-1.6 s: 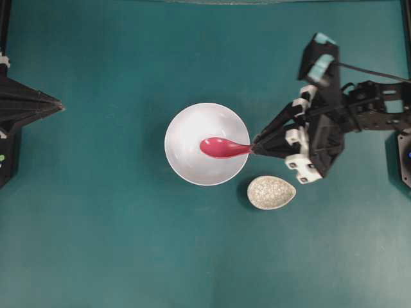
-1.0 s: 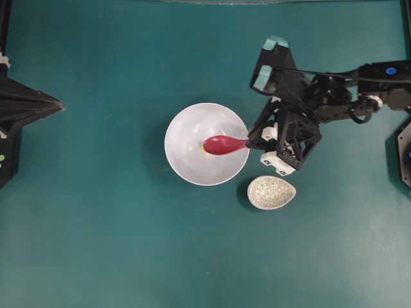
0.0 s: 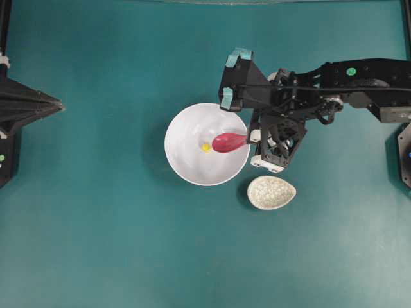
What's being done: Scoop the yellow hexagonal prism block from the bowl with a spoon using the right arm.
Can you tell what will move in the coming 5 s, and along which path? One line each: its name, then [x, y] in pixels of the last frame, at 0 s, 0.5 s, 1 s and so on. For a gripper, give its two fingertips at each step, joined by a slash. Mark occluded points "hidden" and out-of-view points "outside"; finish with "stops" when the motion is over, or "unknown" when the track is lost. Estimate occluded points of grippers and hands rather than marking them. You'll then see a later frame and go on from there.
red spoon: [240, 141] [238, 142] [238, 143] [239, 144] [239, 144] [236, 145] [229, 145] [224, 145] [219, 145] [215, 144] [212, 144]
yellow hexagonal block: [205, 148] [205, 148] [205, 148] [205, 148] [205, 148] [204, 147] [198, 146] [193, 145] [188, 143] [184, 141] [184, 142]
right gripper: [247, 137]/[247, 142] [245, 139]/[245, 144] [244, 140]/[244, 145] [245, 141]/[245, 146] [245, 141]/[245, 146] [240, 141]/[240, 147] [232, 142]/[232, 147] [228, 142]/[228, 148] [224, 142]/[223, 147] [220, 142]/[219, 147] [218, 141]/[218, 146]

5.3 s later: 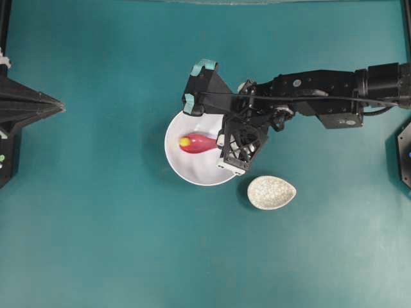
yellow hexagonal block: [184, 142] [191, 144] [195, 148] [213, 159] [218, 153] stops
right gripper: [218, 141]/[217, 146] [218, 141]/[218, 146] [220, 141]/[220, 146] [226, 142]/[227, 147] [226, 140]/[227, 145] [227, 139]/[228, 145] [226, 139]/[226, 144] [224, 140]/[224, 145] [224, 139]/[224, 144] [225, 137]/[226, 143] [227, 136]/[227, 141]

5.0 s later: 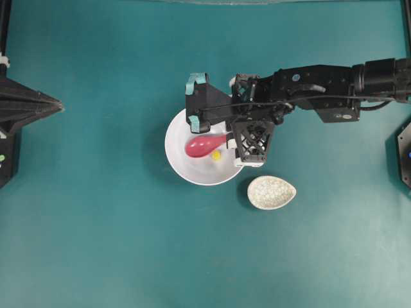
red spoon: [217, 142] [218, 141] [219, 140] [238, 153] [277, 181] [293, 187] [294, 186] [295, 184] [294, 187] [293, 189] [292, 192]
right gripper: [227, 135]/[227, 141] [229, 135]/[229, 140] [231, 134]/[232, 140] [252, 147]/[252, 153] [293, 176]/[293, 182] [309, 183]/[308, 189] [308, 181]/[307, 187] [308, 180]/[307, 185] [306, 181]/[303, 189] [303, 183]/[299, 194] [301, 185]/[295, 199]

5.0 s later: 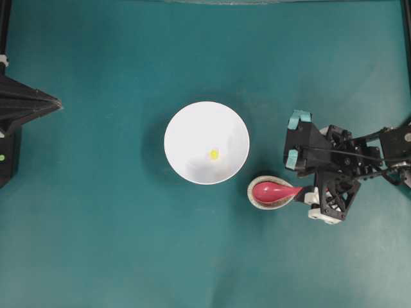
right gripper: [301, 185]/[295, 199] [284, 169]/[285, 199] [294, 175]/[299, 207] [302, 180]/[308, 210] [303, 166]/[308, 196] [303, 174]/[306, 203] [299, 180]/[301, 207] [298, 181]/[299, 204] [298, 181]/[298, 200] [297, 185]/[297, 198] [296, 187]/[296, 198]

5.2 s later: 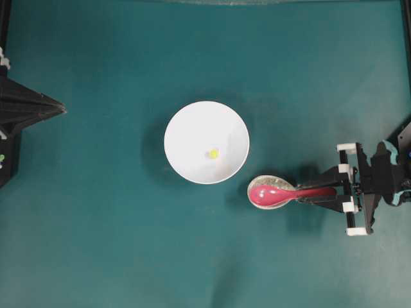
red spoon: [293, 194] [281, 177] [268, 159] [253, 150] [241, 152] [241, 148] [244, 149] [241, 151] [235, 151] [224, 147] [215, 144]
yellow hexagonal block: [214, 154] [214, 154] [214, 154] [214, 154] [214, 154] [214, 154] [214, 154] [214, 154] [208, 150] [197, 144] [188, 137]
right gripper: [296, 187]/[297, 200] [285, 170]/[285, 181] [274, 152]/[273, 162] [260, 143]/[258, 152] [247, 145]/[246, 152] [246, 143]/[245, 149] [247, 144]/[247, 150] [243, 147]/[244, 153] [239, 148]/[240, 153] [229, 145]/[229, 150] [220, 141]/[220, 146]

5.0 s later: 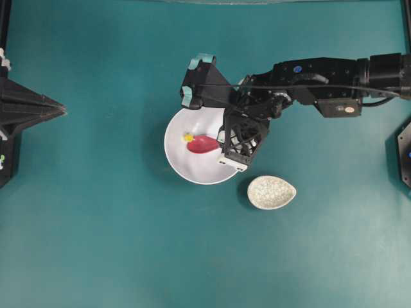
red spoon: [215, 144] [211, 142] [210, 133] [210, 131] [213, 131] [220, 130] [229, 123] [235, 115] [235, 115] [236, 117] [237, 120]
yellow hexagonal block: [188, 137] [186, 132] [185, 129] [188, 129] [193, 131] [197, 130] [201, 123] [203, 114] [204, 115] [204, 117] [205, 120]
right gripper: [220, 141]/[220, 146] [216, 139]/[216, 144] [217, 130]/[216, 136] [217, 128]/[217, 133] [221, 128]/[220, 134] [230, 125]/[228, 133] [239, 117]/[237, 127] [245, 108]/[243, 120] [245, 108]/[243, 120] [245, 110]/[244, 122] [246, 112]/[245, 124]

